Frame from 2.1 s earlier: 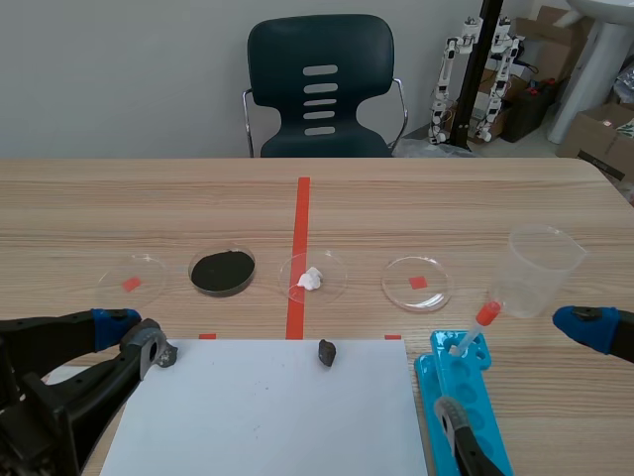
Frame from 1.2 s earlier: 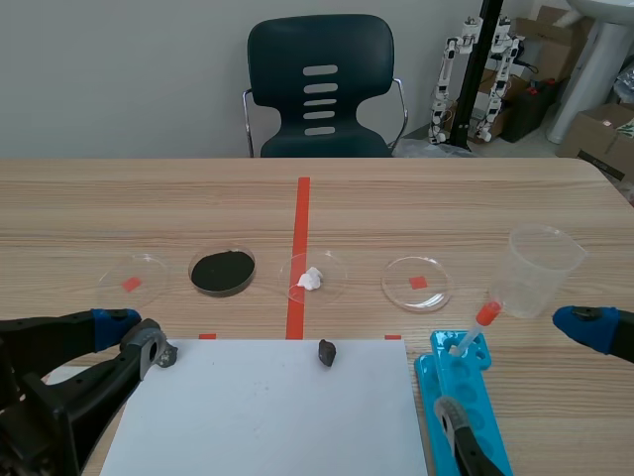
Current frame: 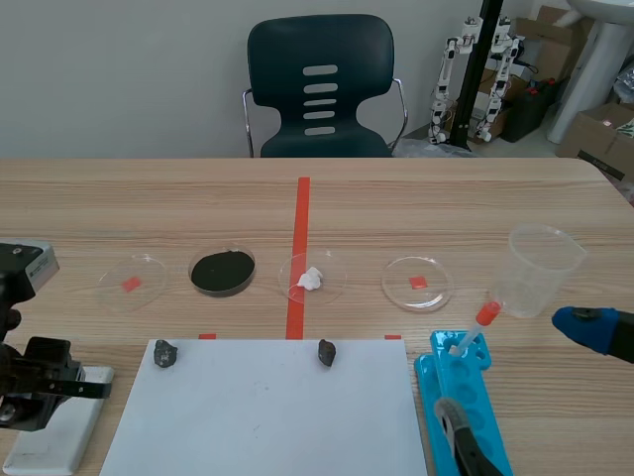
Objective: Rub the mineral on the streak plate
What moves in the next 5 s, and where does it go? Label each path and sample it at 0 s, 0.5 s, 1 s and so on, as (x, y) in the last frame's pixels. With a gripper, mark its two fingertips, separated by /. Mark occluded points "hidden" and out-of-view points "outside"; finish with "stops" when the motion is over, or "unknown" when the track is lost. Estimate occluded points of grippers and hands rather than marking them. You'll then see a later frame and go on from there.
dark mineral rock: hidden hidden (35, 393) (44, 393) (53, 394) (56, 396) (53, 393) (49, 389) (48, 387) (62, 386) (76, 386)
robot's left gripper: (54, 375)/(66, 376) (51, 371)/(62, 370) (36, 374)/(47, 373) (56, 371)/(67, 371) (50, 379)/(62, 379) (53, 380)/(64, 380) (58, 381)/(68, 381) (76, 375)/(86, 374) (38, 375)/(49, 374) (78, 374)/(88, 373) (71, 376)/(81, 375)

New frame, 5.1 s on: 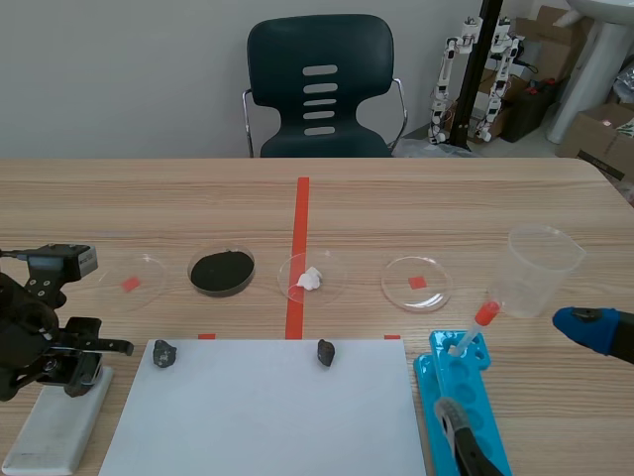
dark mineral rock: (78, 386) (31, 387) (103, 387) (68, 389) (72, 387) (97, 384) (103, 389) (109, 394) (111, 397) hidden (126, 284)
robot's left gripper: (66, 377)/(77, 376) (30, 375)/(42, 376) (101, 373)/(111, 373) (45, 378)/(56, 378) (83, 371)/(93, 371) (93, 367)/(103, 366) (48, 373)/(59, 374) (109, 375)/(118, 375) (105, 384)/(114, 383) (116, 307)/(125, 307) (110, 272)/(120, 276)

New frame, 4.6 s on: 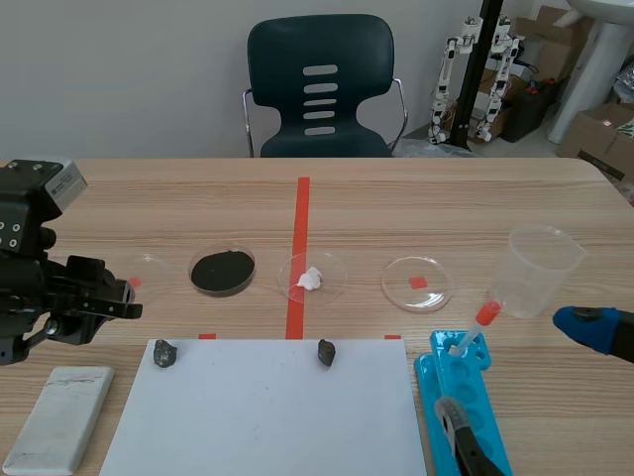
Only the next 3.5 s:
dark mineral rock: hidden (126, 284) (129, 312) (132, 334) stops
robot's left gripper: (108, 291)/(118, 292) (116, 275)/(126, 279) (119, 328)/(130, 334) stops

